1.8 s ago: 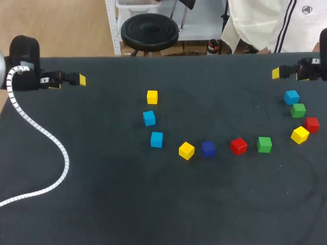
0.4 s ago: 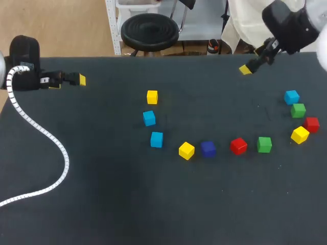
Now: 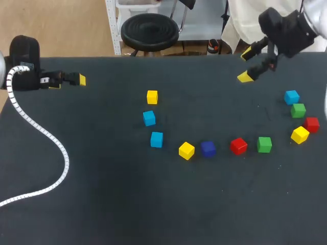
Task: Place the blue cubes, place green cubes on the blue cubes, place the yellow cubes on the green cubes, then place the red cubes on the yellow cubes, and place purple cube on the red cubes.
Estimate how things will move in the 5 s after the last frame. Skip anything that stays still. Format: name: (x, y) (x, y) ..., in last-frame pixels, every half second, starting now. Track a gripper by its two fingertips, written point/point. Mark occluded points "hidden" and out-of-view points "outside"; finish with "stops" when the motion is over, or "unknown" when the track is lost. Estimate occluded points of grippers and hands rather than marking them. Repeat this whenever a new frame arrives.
robot's left gripper: (60, 85)/(83, 82) (60, 85)/(83, 82) (60, 85)/(83, 82) (60, 85)/(83, 82) (60, 85)/(83, 82) (78, 85)/(100, 91) (90, 110)/(106, 131) (99, 109)/(115, 129) (121, 107)/(134, 132) (152, 127)/(151, 158) (156, 120)/(152, 149)
robot's right gripper: (241, 79)/(244, 60) (244, 83)/(242, 67) (239, 86)/(234, 65) (243, 94)/(239, 73) (241, 93)/(235, 73) stops

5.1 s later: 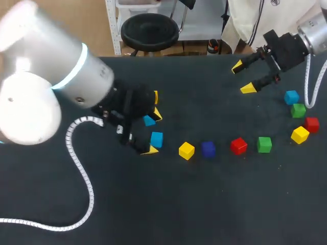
light blue cube: (157, 140) (157, 140) (157, 140) (157, 140) (157, 141) (157, 142) (157, 148) (174, 146) (184, 136) (183, 133) (182, 130)
robot's left gripper: (158, 120)/(154, 150) (158, 125)/(159, 150) (152, 125)/(153, 150) (157, 130)/(157, 156) (160, 127)/(158, 151) (157, 136)/(157, 147) (155, 142)/(156, 151) (172, 141)/(173, 151) (182, 130)/(183, 139) (184, 129)/(185, 138) (189, 120)/(190, 128)

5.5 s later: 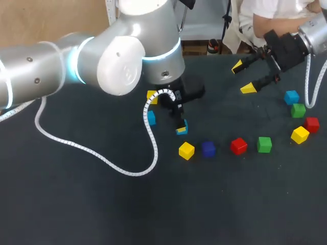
light blue cube: (181, 127) (181, 123) (181, 121) stops
robot's left gripper: (180, 122)/(182, 129) (179, 119)/(181, 127) (179, 117)/(181, 124) (180, 114)/(181, 121) (181, 118)/(182, 125) (182, 114)/(183, 121) (180, 115)/(181, 121) stops

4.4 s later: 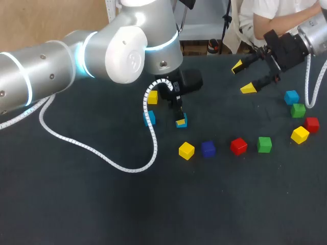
robot's left gripper: (180, 116)/(181, 122) (180, 116)/(182, 123) (180, 116)/(182, 123) (181, 116)/(182, 122) (181, 116)/(182, 122) (181, 117)/(182, 123) (180, 115)/(183, 125) (179, 103)/(184, 121) (162, 100)/(167, 120) (146, 108)/(154, 127) (138, 110)/(148, 128)

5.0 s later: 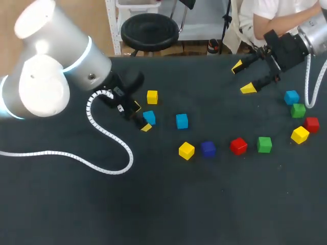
light blue cube: (149, 118) (149, 118) (149, 118) (157, 121) (165, 124) stops
robot's left gripper: (138, 110)/(148, 128) (139, 112)/(149, 130) (144, 112)/(153, 128) (151, 118)/(153, 124) (164, 118)/(165, 125) (168, 117)/(168, 123) (165, 117)/(165, 123) (164, 119)/(164, 125) (165, 116)/(164, 123) stops

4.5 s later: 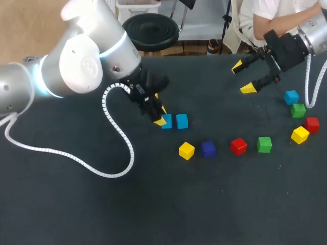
robot's left gripper: (164, 116)/(163, 123) (166, 116)/(165, 123) (164, 114)/(163, 121) (165, 116)/(164, 123) (164, 116)/(164, 123) (165, 117)/(164, 123) (165, 114)/(164, 125) (161, 104)/(161, 123) (154, 103)/(154, 124) (154, 97)/(154, 118) (154, 97)/(154, 118)

